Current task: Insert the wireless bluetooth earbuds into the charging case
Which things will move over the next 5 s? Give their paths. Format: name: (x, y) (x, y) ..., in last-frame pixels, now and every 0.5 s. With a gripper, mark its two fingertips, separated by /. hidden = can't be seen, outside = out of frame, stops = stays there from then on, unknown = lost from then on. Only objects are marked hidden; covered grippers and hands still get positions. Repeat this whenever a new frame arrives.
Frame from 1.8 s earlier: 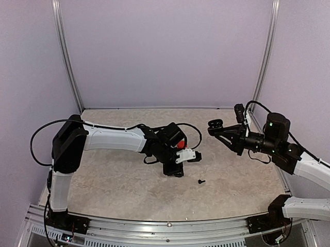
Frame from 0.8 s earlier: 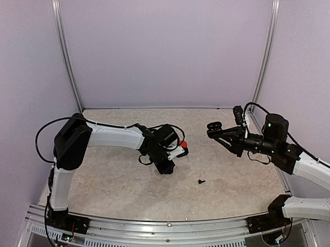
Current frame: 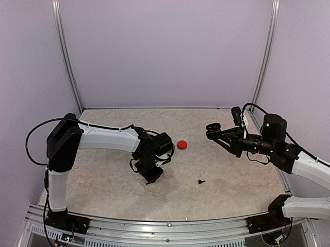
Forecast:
black charging case: (213, 131) (213, 130) (210, 128) (204, 128) (200, 128) (199, 127) (199, 128) (200, 127) (201, 125) (198, 127) (197, 130)
black earbud: (148, 183) (147, 177) (153, 148) (170, 123) (184, 123) (190, 125) (192, 124) (194, 123) (194, 123) (190, 125) (188, 127)
robot's left gripper: (149, 179)/(153, 182) (150, 179)/(152, 181) (156, 137)/(158, 139) (169, 111)/(171, 113) (185, 116)/(187, 119) (189, 119)/(191, 122) (190, 117)/(192, 120) (191, 117)/(193, 120) (190, 116)/(193, 119) (185, 116)/(191, 127) (178, 125)/(183, 141)
robot's right gripper: (215, 138)/(216, 135) (214, 138)/(216, 135) (212, 135)/(214, 132) (204, 140)/(204, 135) (201, 137)/(202, 131) (199, 139)/(200, 132) (199, 139)/(200, 132) (200, 138)/(200, 131) (202, 135)/(202, 129) (199, 137)/(199, 131) (198, 141)/(198, 134)

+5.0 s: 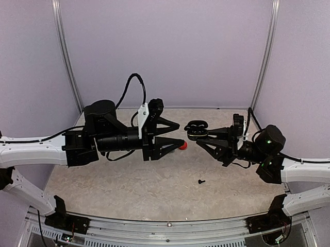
black charging case: (197, 130) (196, 131) (196, 132) (196, 132) (196, 132) (197, 129) (196, 129) (190, 140) (187, 144) (186, 147) (185, 147)
black earbud: (188, 128) (187, 129) (186, 129) (186, 130) (188, 130) (188, 126) (187, 128) (181, 140) (179, 146) (179, 149) (178, 150)
robot's left gripper: (179, 127)/(183, 142) (183, 133)/(187, 148) (180, 126)/(185, 141) (180, 126)/(185, 140) (185, 130)/(188, 143) (184, 129)/(188, 141) (185, 135)/(188, 148) (166, 125)/(170, 146) (169, 131)/(171, 152) (172, 132)/(175, 153) (177, 136)/(179, 155)
robot's right gripper: (198, 141)/(198, 135) (197, 142)/(198, 135) (197, 142)/(197, 136) (197, 142)/(197, 136) (197, 143)/(197, 136) (197, 138)/(198, 132) (197, 138)/(198, 132) (192, 150)/(192, 143) (190, 157)/(188, 151) stops

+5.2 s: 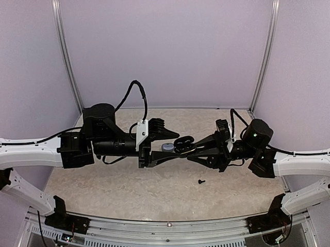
black charging case: (185, 146) (183, 147) (183, 148) (183, 148) (183, 148) (183, 148) (183, 147) (179, 143) (177, 145) stops
robot's left gripper: (178, 136)/(180, 154) (179, 135)/(181, 158) (173, 130)/(175, 155) (173, 130)/(175, 153) (175, 130)/(178, 150) (177, 127)/(181, 146) (174, 120)/(179, 143) (166, 138)/(167, 155) (166, 146)/(166, 157) (167, 147)/(167, 155) (167, 146)/(168, 150)
robot's right gripper: (188, 157)/(187, 151) (187, 159)/(185, 153) (186, 158)/(185, 152) (186, 159)/(185, 152) (186, 158)/(185, 152) (187, 159)/(185, 153) (187, 159)/(185, 152) (184, 154)/(183, 148) (182, 155)/(181, 149) stops

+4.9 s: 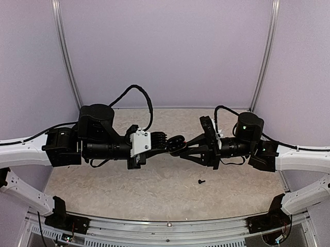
black charging case: (176, 146) (176, 145) (197, 126) (214, 123) (216, 123) (217, 124) (217, 124) (218, 124) (218, 125) (211, 132) (196, 144)
black earbud: (201, 182) (201, 182) (201, 182) (201, 182) (201, 182) (201, 182) (201, 182) (202, 181) (201, 182) (191, 179) (182, 168)
robot's left gripper: (167, 147)/(168, 151) (173, 142)/(173, 145) (168, 131)/(173, 151) (185, 167)/(188, 180) (193, 175)/(195, 185) (195, 178)/(197, 186) (198, 177)/(199, 185) (199, 178)/(200, 184) (199, 179)/(199, 184) (185, 178)/(186, 183) (169, 147)/(170, 153)
robot's right gripper: (180, 155)/(180, 150) (178, 156)/(178, 150) (199, 133)/(201, 129) (215, 129)/(217, 126) (217, 130)/(219, 127) (217, 131)/(219, 128) (218, 131)/(220, 128) (218, 131)/(220, 128) (218, 132)/(220, 129) (216, 136)/(218, 133) (196, 160)/(197, 156)

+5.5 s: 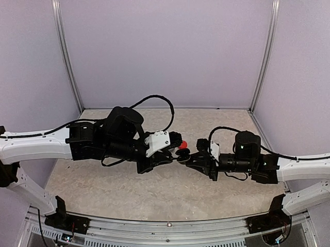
robot's left gripper: (170, 156)/(171, 162) (174, 155)/(175, 161) (176, 154)/(177, 160) (178, 153)/(179, 159) (179, 154)/(180, 160) (176, 153)/(177, 159) (175, 155)/(176, 161) stops

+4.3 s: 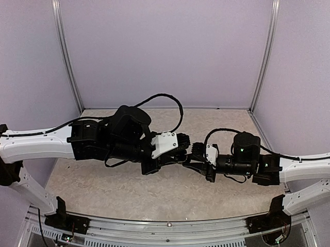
black charging case: (180, 156) (179, 157) (180, 157) (180, 157) (180, 158) (179, 160) (180, 163) (182, 164) (184, 165) stops
robot's left gripper: (175, 156)/(176, 162) (175, 156)/(176, 163) (174, 154)/(175, 161) (175, 154)/(175, 160) (176, 156)/(177, 162) (178, 157)/(178, 164) (180, 160)/(181, 166) (180, 160)/(180, 165) (176, 158)/(177, 164) (178, 163)/(178, 169) (180, 163)/(181, 169)
robot's right gripper: (183, 165)/(185, 158) (183, 166)/(184, 160) (184, 164)/(185, 158) (183, 166)/(185, 159) (183, 167)/(184, 160) (183, 168)/(184, 162) (182, 172)/(183, 165) (186, 172)/(187, 165) (188, 172)/(189, 165) stops

